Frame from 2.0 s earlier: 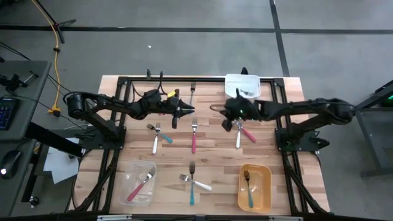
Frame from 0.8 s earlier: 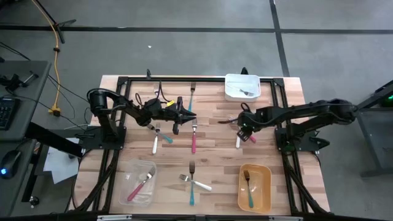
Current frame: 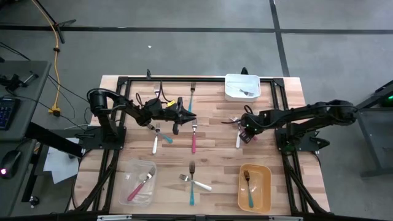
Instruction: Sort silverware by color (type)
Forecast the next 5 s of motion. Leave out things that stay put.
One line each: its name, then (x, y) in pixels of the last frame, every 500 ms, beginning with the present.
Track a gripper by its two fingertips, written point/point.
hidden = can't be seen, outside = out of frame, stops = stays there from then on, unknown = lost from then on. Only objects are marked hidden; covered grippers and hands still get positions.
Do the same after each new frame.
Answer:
pink-handled fork: (244, 129) (226, 114) (215, 113) (210, 113) (210, 113) (199, 118) (177, 130) (147, 166) (143, 178) (140, 183) (139, 184)
robot's left gripper: (196, 116)/(196, 118) (197, 115)/(196, 118) (205, 110)/(204, 116) (211, 108)/(211, 115) (212, 110)/(212, 111) (209, 110)/(209, 111) (181, 126)/(181, 127) (153, 159)/(153, 160) (143, 177)/(144, 178) stops
robot's right gripper: (246, 132)/(247, 131) (229, 120)/(230, 119) (212, 116)/(213, 114) (210, 118)/(211, 116) (210, 118)/(211, 115) (211, 118)/(213, 112) (216, 112)/(216, 111) stops

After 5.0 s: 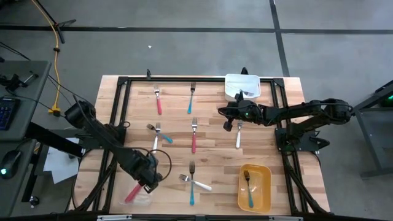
robot's left gripper: (142, 177)/(145, 180) (162, 154)/(162, 155) (184, 133)/(184, 133) (175, 121)/(175, 121) (167, 103)/(167, 103) (164, 99)/(164, 99) stops
robot's right gripper: (218, 109)/(218, 109) (218, 110)/(218, 110) (217, 110)/(217, 110) (199, 120)/(200, 117) (177, 129)/(179, 122) (164, 135)/(166, 128) (161, 140)/(163, 133) (165, 136)/(165, 135) (173, 131)/(173, 131) (198, 128)/(198, 128) (245, 154)/(245, 154)

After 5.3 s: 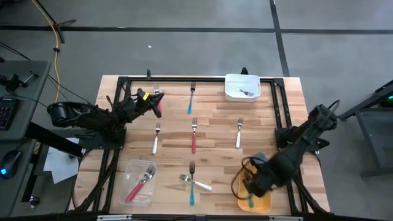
robot's right gripper: (261, 181)/(261, 181) (256, 190)/(256, 190) (253, 188)/(253, 188) (253, 189)/(255, 188) (250, 171)/(252, 170) (210, 172)/(211, 169) (199, 182)/(200, 175) (194, 183)/(197, 175) (195, 183)/(197, 175) (198, 184)/(200, 177) (201, 177)/(201, 175)

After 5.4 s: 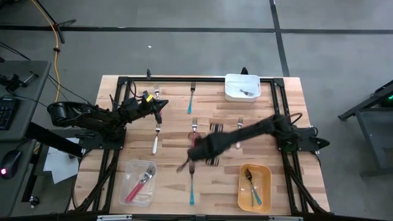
white-handled fork: hidden hidden (244, 82) (243, 84) (240, 92) stops
pink-handled fork: (194, 135) (194, 135) (194, 135) (194, 135) (194, 135) (194, 135) (194, 135) (194, 135) (193, 135) (190, 136) (178, 147)
robot's left gripper: (168, 101)/(168, 101) (168, 102)/(168, 102) (169, 102)/(169, 102) (168, 102)/(168, 102) (170, 100)/(170, 100) (178, 104)/(178, 104) (184, 119)/(185, 120) (190, 127)/(192, 129) (193, 129)/(197, 132) (191, 130)/(193, 133) (188, 135)/(188, 135)
robot's right gripper: (213, 143)/(214, 141) (236, 98)/(236, 96) (244, 87)/(244, 85) (243, 88)/(244, 87) (245, 87)/(246, 83) (234, 77)/(234, 76) (231, 84)/(232, 84) (232, 88)/(232, 88) (232, 88)/(232, 88) stops

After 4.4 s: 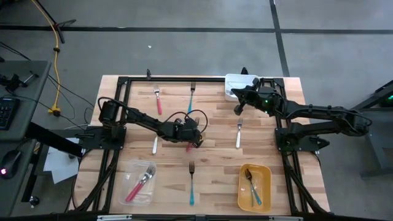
pink-handled fork: (193, 134) (181, 145) (168, 155) (158, 163) hidden hidden hidden hidden (142, 182) stops
robot's left gripper: (192, 130)/(195, 132) (189, 133)/(190, 134) (179, 141)/(179, 141) (159, 163)/(159, 163) (140, 174)/(140, 174) (143, 176)/(143, 176) (144, 174)/(145, 176) (174, 158)/(174, 158) (192, 141)/(192, 141) (187, 124)/(187, 124) (187, 119)/(187, 119)

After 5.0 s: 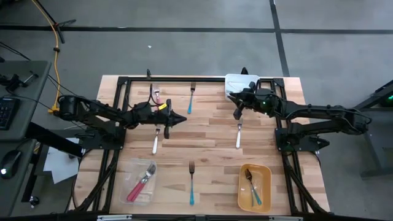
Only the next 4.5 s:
white-handled fork: (239, 133) (239, 133) (239, 133) (239, 133) (239, 133) (239, 133) (239, 128) (241, 116) (244, 100) (245, 87)
robot's right gripper: (228, 96)/(229, 94) (226, 101)/(228, 98) (232, 109)/(235, 106) (239, 127)/(243, 124) (238, 130)/(243, 128) (237, 130)/(241, 128) (238, 131)/(239, 130) (237, 127)/(237, 127) (238, 97)/(239, 96) (241, 85)/(241, 85)

